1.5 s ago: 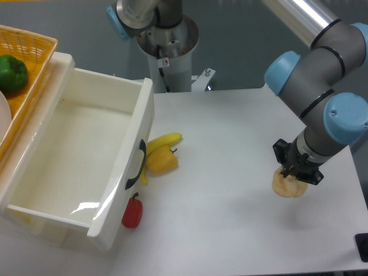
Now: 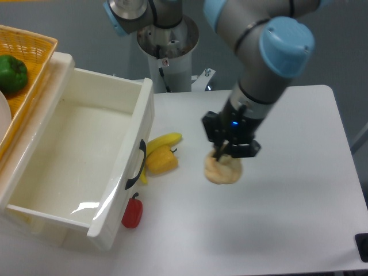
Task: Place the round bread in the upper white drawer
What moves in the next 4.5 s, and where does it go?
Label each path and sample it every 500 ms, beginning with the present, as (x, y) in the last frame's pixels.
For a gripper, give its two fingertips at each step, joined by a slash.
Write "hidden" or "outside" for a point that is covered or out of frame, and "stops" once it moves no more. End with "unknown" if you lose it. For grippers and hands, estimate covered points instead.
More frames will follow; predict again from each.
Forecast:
round bread: (223, 167) (166, 155) (115, 146) (91, 141) (75, 139) (84, 139) (83, 139) (74, 140) stops
gripper: (217, 155)/(217, 155) (161, 141)/(161, 141) (107, 135)/(107, 135) (85, 130)/(83, 128) (90, 143)/(66, 122) (97, 144)/(66, 118) (103, 149)/(71, 124) (151, 164)/(116, 143) (220, 163)/(186, 147) (269, 162)/(242, 139)

